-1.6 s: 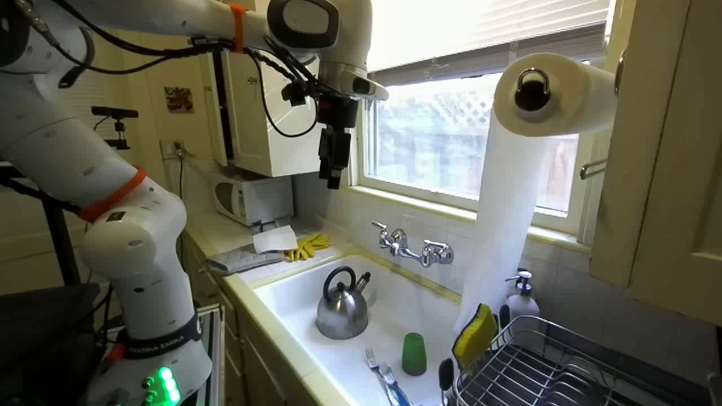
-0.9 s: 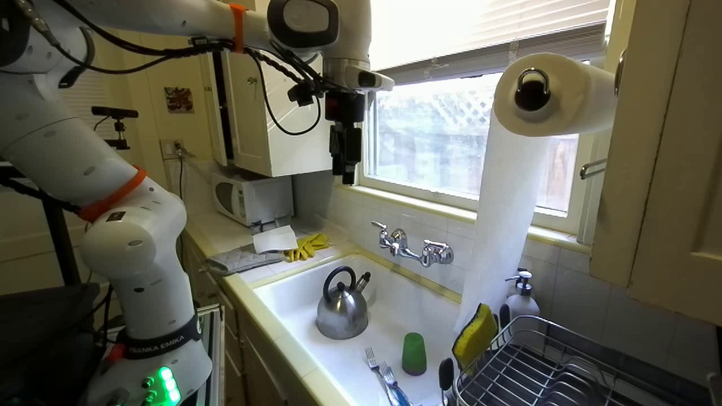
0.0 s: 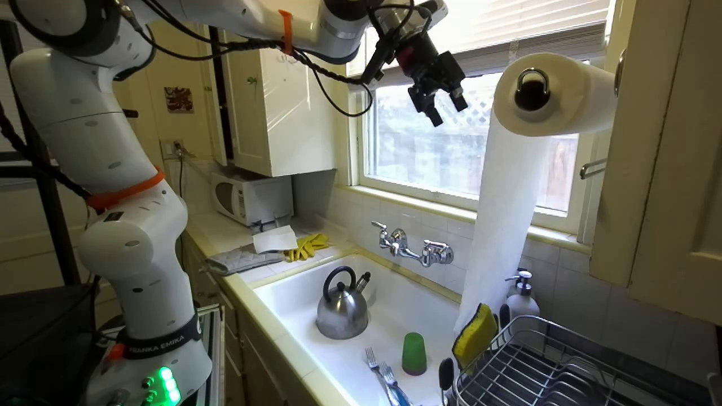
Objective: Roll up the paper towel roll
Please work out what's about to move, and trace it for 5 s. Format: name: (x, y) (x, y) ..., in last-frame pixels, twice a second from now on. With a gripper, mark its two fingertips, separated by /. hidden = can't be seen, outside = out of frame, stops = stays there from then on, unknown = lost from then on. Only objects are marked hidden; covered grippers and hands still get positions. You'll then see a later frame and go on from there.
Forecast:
gripper: (463, 110)/(440, 125) (482, 102)/(457, 121) (493, 89)/(475, 106) (508, 100)/(506, 102) (532, 103)/(532, 104) (544, 77)/(544, 77) (572, 55)/(572, 55) (590, 58)/(590, 58) (609, 54)/(608, 54) (562, 28)/(562, 28) (507, 65)/(507, 65)

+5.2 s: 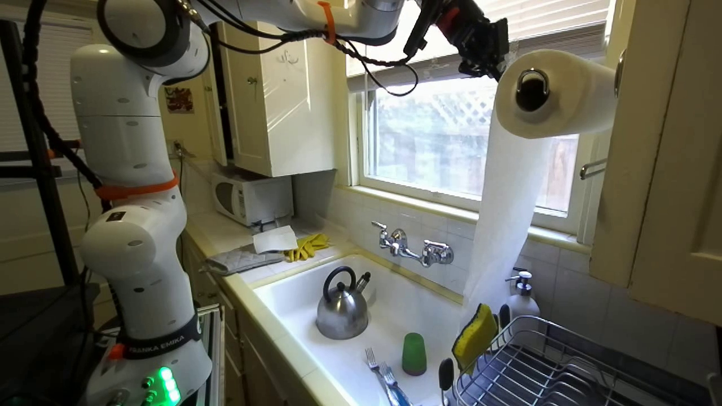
gripper: (510, 82)/(510, 83) (517, 112)/(517, 113) (532, 110)/(531, 110) (537, 94)/(536, 94) (565, 61)/(565, 61) (586, 62)/(586, 63) (606, 67)/(606, 68) (583, 30)/(583, 30) (511, 65)/(511, 65) (510, 112)/(509, 112) (529, 119)/(529, 119)

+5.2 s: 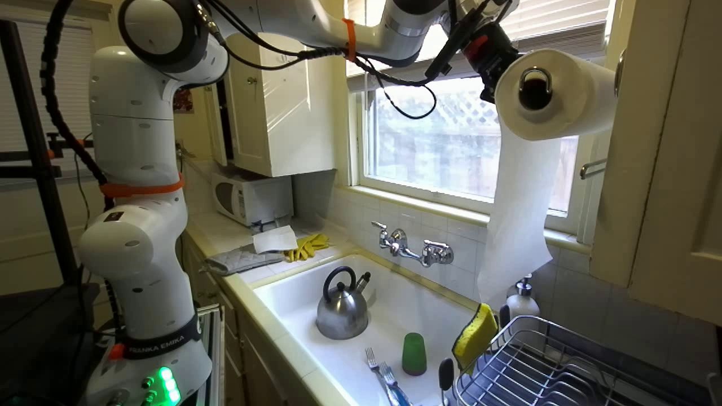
gripper: (534, 115)/(534, 115) (537, 97)/(537, 97) (550, 73)/(549, 74) (578, 55)/(577, 56) (598, 67)/(597, 67) (591, 28)/(591, 29) (522, 44)/(522, 45) (513, 102)/(513, 103) (524, 122)/(524, 122) (536, 114)/(535, 115) (540, 90)/(539, 90)

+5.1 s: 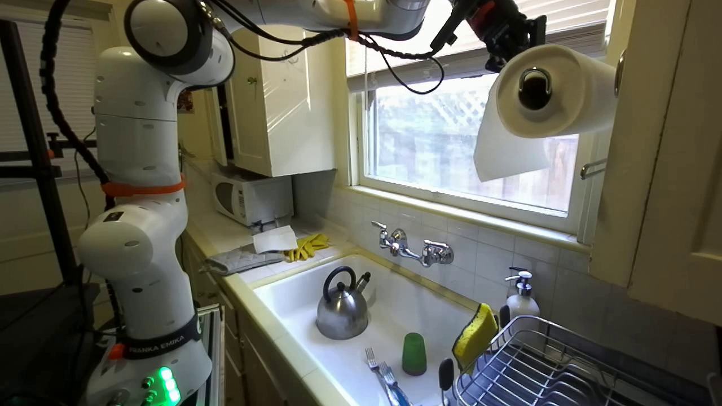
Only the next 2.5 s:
gripper: (542, 83)/(542, 83) (557, 69)/(557, 69) (583, 60)/(582, 61) (616, 69)/(616, 69) (603, 25)/(602, 26) (501, 22)/(494, 28)

